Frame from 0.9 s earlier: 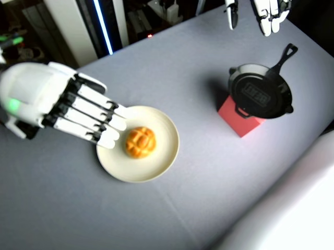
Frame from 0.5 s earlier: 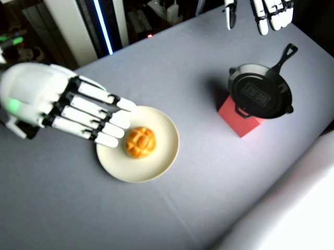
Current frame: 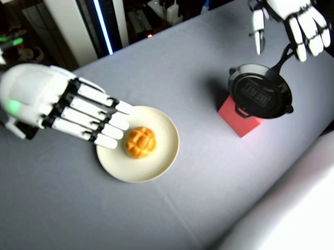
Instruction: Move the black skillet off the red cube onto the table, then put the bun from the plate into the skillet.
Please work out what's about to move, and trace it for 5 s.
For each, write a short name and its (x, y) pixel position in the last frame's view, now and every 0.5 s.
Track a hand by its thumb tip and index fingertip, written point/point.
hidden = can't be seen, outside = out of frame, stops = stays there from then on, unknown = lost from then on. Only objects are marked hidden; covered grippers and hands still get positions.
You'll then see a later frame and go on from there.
black skillet: (261, 89) (261, 89) (261, 88) (258, 85) (246, 69) (215, 52) (192, 55) (185, 69) (185, 74) stops
left robot hand: (105, 93)/(134, 111) (104, 95)/(131, 112) (104, 96)/(130, 113) (105, 97)/(129, 114) (105, 97)/(129, 114) (105, 97)/(129, 114) (105, 98)/(129, 115) (104, 98)/(128, 116) (104, 98)/(129, 116) (120, 112)/(144, 125) (127, 124)/(148, 131)
right robot hand: (260, 54)/(303, 60) (259, 76)/(292, 94) (263, 74)/(284, 82) (264, 68)/(277, 70) (255, 52)/(268, 57) (236, 39)/(245, 46) (219, 43)/(225, 50) (213, 49)/(221, 59) (211, 50)/(226, 64) (211, 43)/(230, 58) (210, 36)/(234, 48)

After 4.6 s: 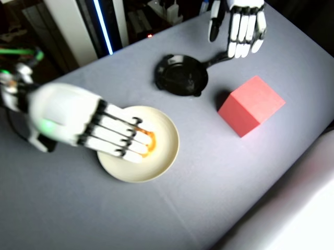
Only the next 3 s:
golden bun: (140, 142) hidden hidden (145, 101) (176, 66) (186, 71) (183, 78)
left robot hand: (124, 116)/(147, 128) (127, 126)/(148, 132) (130, 136)/(150, 137) (142, 90)/(164, 87) (174, 56)/(193, 50) (180, 56)/(210, 53) (172, 54)/(206, 49)
right robot hand: (211, 41)/(231, 57) (209, 35)/(234, 46) (207, 30)/(238, 35) (209, 29)/(241, 34) (220, 13)/(263, 22) (225, 12)/(264, 22) (222, 12)/(262, 22)

